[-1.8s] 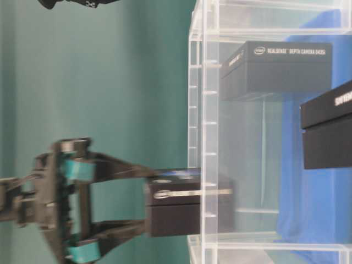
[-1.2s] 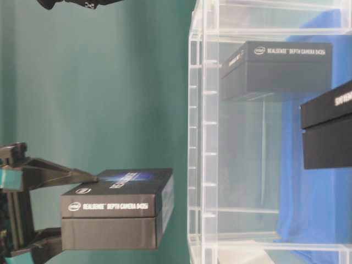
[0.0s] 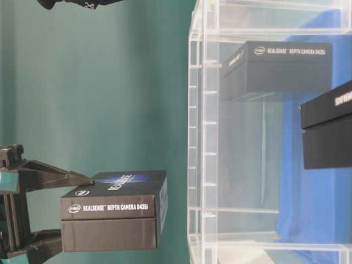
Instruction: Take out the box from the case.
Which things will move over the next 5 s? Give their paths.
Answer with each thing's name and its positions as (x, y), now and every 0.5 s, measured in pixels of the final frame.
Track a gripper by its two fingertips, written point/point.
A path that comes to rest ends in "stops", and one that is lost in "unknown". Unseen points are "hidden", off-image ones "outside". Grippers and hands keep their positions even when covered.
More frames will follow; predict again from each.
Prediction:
black RealSense camera box: (114, 211) (114, 211) (111, 212) (109, 218) (110, 242) (138, 251) (258, 252) (288, 253) (317, 253) (329, 253) (330, 253)
robot's left gripper: (95, 225)/(90, 183) (95, 225)/(90, 183) (95, 224)/(90, 183) (87, 234)/(81, 186) outside/(63, 237) outside outside outside outside outside/(342, 258) outside/(302, 255)

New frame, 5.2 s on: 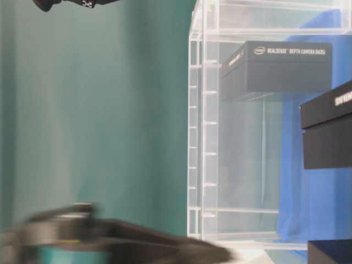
robot's left gripper: outside/(235, 247) outside/(64, 241) outside outside outside outside outside outside outside stops
robot's right gripper: outside outside outside outside outside outside outside (164, 61)/(175, 0) (174, 117)/(185, 54) (176, 110)/(185, 46) (176, 110)/(184, 47)

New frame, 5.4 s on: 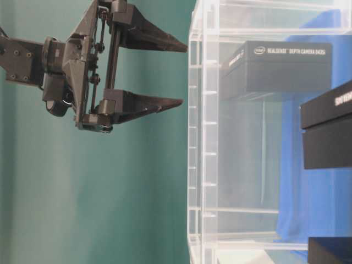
black RealSense camera box: (276, 71) (276, 71) (276, 71) (276, 71) (276, 71) (276, 71) (276, 70) (276, 71) (266, 76) (216, 69) (185, 68)
robot's right gripper: (175, 110)/(183, 47) (176, 109)/(184, 47) (179, 110)/(187, 48) (198, 108)/(204, 46) (223, 110)/(229, 49) (244, 112)/(249, 52) (242, 109)/(249, 56) (243, 106)/(248, 63) (229, 107)/(233, 64) (179, 100)/(183, 56) (149, 99)/(153, 55)

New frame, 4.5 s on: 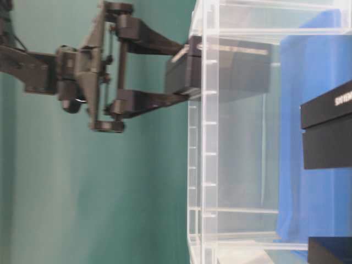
black RealSense camera box: (219, 69) (186, 68) (170, 66) (154, 63) (147, 62) (147, 62) (146, 61) (138, 52) (133, 41) (129, 30) (161, 25)
robot's right gripper: (184, 100)/(188, 56) (151, 98)/(155, 54) (129, 94)/(132, 49) (113, 93)/(116, 48) (113, 93)/(116, 48) (112, 93)/(115, 48) (112, 92)/(115, 47) (102, 89)/(105, 40) (87, 81)/(91, 20) (64, 47)/outside (80, 50)/outside

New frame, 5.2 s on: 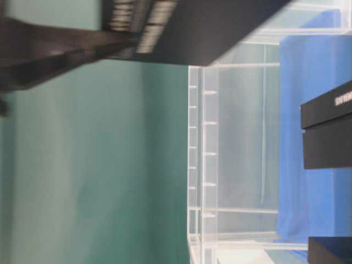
black RealSense camera box: (190, 25) (271, 18) (330, 15) (331, 19) stops
robot's right gripper: (123, 46)/outside (263, 25)/outside (346, 22)/outside outside (349, 35)/outside (295, 46)/outside (124, 48)/outside (84, 47)/outside outside outside outside

